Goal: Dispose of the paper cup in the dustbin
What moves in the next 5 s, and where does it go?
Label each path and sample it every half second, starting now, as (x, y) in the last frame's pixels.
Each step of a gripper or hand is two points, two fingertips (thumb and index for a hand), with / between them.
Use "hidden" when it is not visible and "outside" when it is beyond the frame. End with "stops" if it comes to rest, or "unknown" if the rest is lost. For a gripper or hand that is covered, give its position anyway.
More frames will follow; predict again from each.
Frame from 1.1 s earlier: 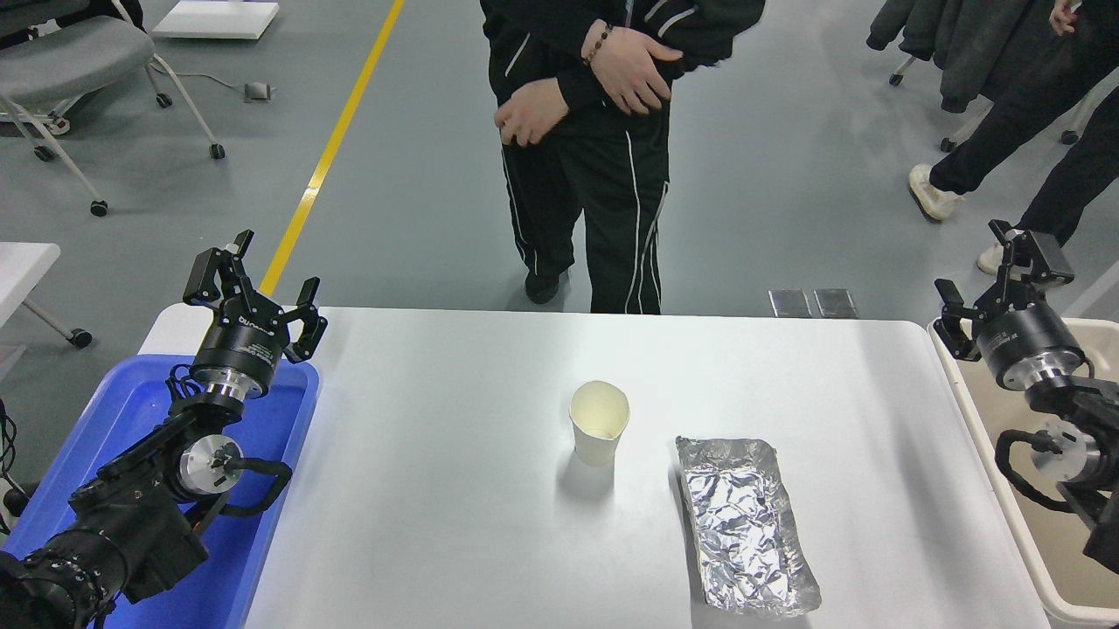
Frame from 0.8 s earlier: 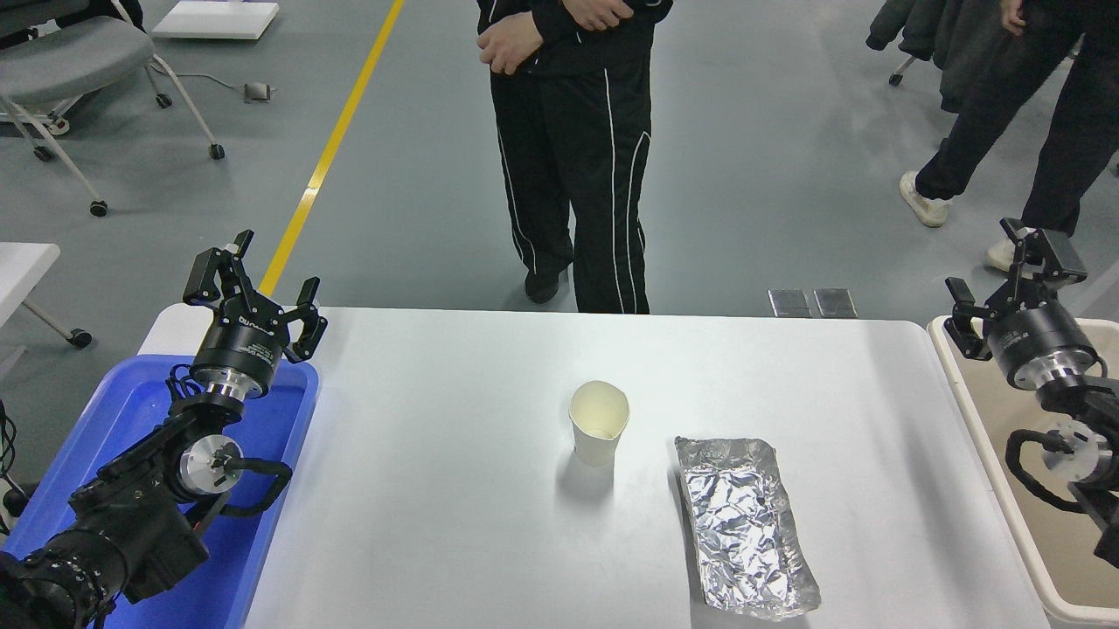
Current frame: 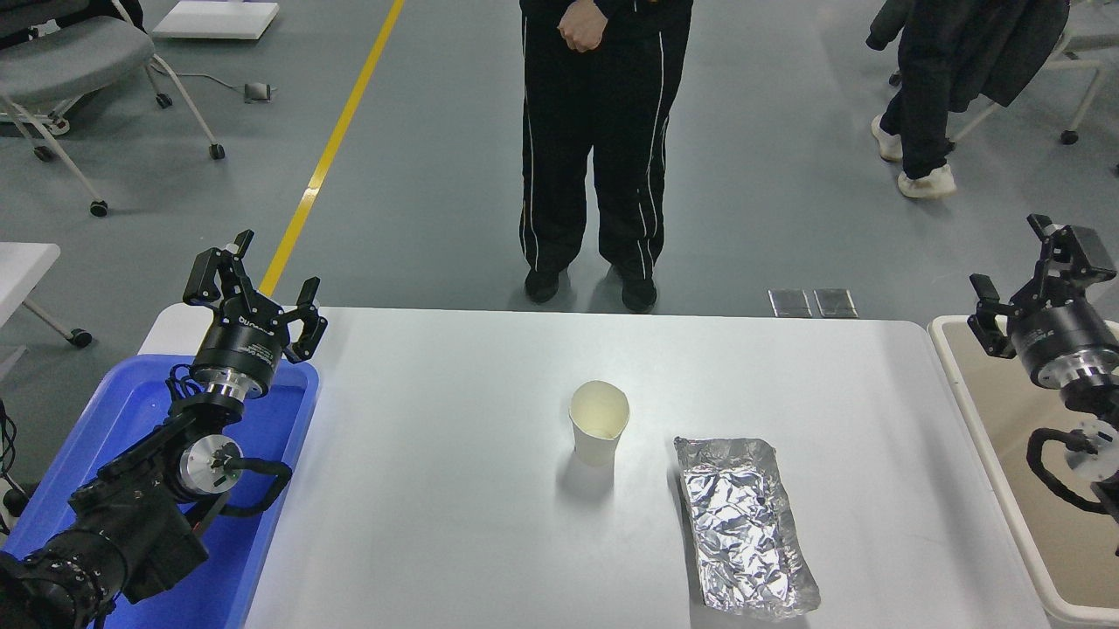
right gripper: (977, 276)/(1035, 217) (1005, 259)/(1068, 198) (1007, 245)/(1072, 184) (905, 193)/(931, 139) (693, 179)/(715, 173) (588, 332)/(598, 322) (621, 377)/(627, 367) (612, 384)/(619, 375) (607, 401)/(612, 392) (612, 417)/(613, 409) (619, 418)/(616, 411)
left hand: (561, 24)/(568, 47) (549, 26)/(561, 51) (554, 30)/(554, 54) (544, 35)/(542, 56) (540, 30)/(538, 49) (546, 38)/(545, 59) stops

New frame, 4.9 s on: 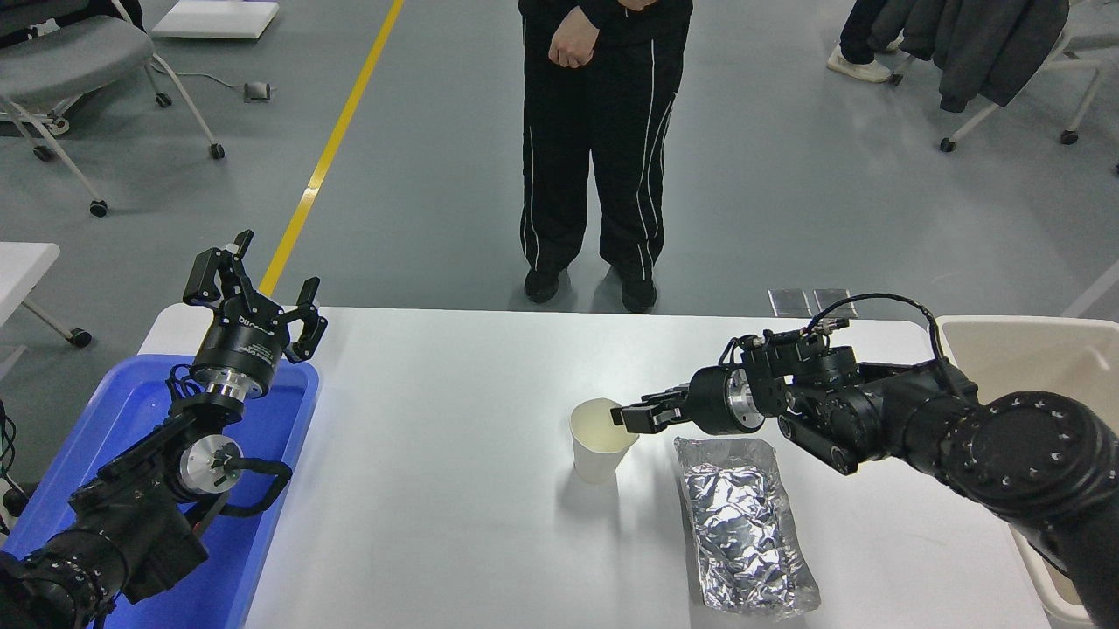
white paper cup: (601, 439) (601, 435) (583, 409) (591, 204) (695, 80) (970, 104) (1097, 228) (1095, 356) hidden hidden hidden
right gripper: (617, 419)/(615, 412) (628, 409)/(619, 402) (612, 385)/(602, 376) (636, 186)/(625, 178) (748, 71)/(737, 61) (949, 63)/(941, 52) outside outside (1117, 432)/(1110, 419) outside outside
left hand: (554, 40)/(551, 61) (554, 40)/(553, 61) (554, 38)/(553, 59) (554, 38)/(553, 59) (554, 38)/(553, 59) (554, 38)/(553, 59) (558, 38)/(556, 59) (566, 37)/(565, 59) (588, 41)/(586, 62) (634, 46)/(631, 68) (700, 72)/(697, 95)

